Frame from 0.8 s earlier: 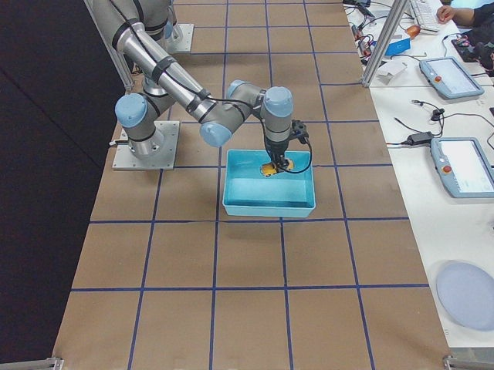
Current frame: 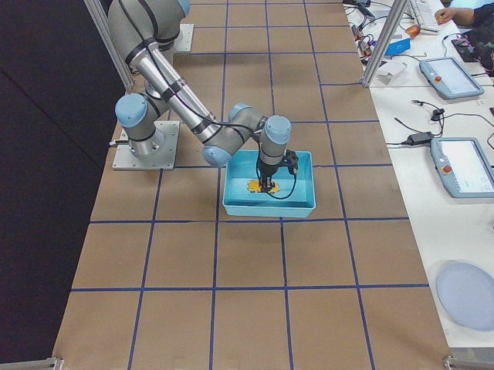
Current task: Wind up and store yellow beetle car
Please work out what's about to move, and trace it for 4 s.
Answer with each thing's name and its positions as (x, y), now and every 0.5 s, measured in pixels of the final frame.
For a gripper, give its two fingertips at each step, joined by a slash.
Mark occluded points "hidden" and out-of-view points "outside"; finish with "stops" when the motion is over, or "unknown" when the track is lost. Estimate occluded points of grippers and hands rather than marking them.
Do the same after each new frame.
robot's right gripper: (261, 180)/(262, 190) (260, 177)/(261, 191) (262, 159)/(265, 178) (267, 119)/(272, 140) (273, 71)/(282, 89) (269, 40)/(274, 56) (268, 40)/(269, 55) stops

